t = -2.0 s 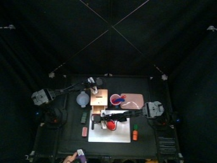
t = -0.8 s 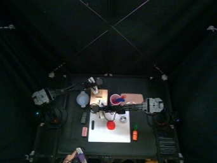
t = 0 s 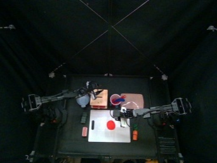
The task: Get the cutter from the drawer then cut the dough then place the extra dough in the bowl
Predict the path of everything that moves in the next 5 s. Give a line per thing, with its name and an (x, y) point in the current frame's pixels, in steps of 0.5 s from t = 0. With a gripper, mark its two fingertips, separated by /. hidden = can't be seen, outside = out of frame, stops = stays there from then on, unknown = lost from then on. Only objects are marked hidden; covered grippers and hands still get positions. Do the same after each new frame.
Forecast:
left gripper: (101, 85)/(103, 90) (97, 92)/(99, 97) (96, 93)/(98, 97) (96, 93)/(97, 98) (95, 94)/(97, 98) (95, 95)/(96, 99) (94, 95)/(96, 99) stops
right gripper: (119, 120)/(119, 114) (123, 122)/(123, 115) (123, 123)/(123, 116) (123, 122)/(122, 117) (119, 121)/(119, 118) (113, 123)/(112, 119) (111, 125)/(111, 122) stops

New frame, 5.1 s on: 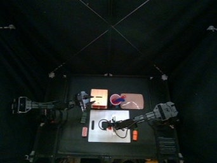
left gripper: (94, 97)/(96, 101) (96, 105)/(98, 111) (104, 116)/(104, 122) (108, 120)/(107, 128) (110, 120)/(109, 128) (110, 121)/(109, 128) (109, 123)/(109, 127) stops
right gripper: (111, 126)/(111, 123) (112, 128)/(111, 121) (116, 126)/(115, 121) (115, 124)/(114, 119) (114, 126)/(113, 121) (113, 127)/(112, 122) (113, 127)/(112, 122) (113, 126)/(112, 122) stops

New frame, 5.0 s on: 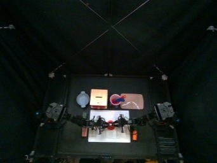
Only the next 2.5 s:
left gripper: (110, 124)/(109, 126) (110, 123)/(109, 128) (110, 122)/(109, 130) (110, 121)/(108, 128) (106, 121)/(106, 123) (106, 124)/(105, 125)

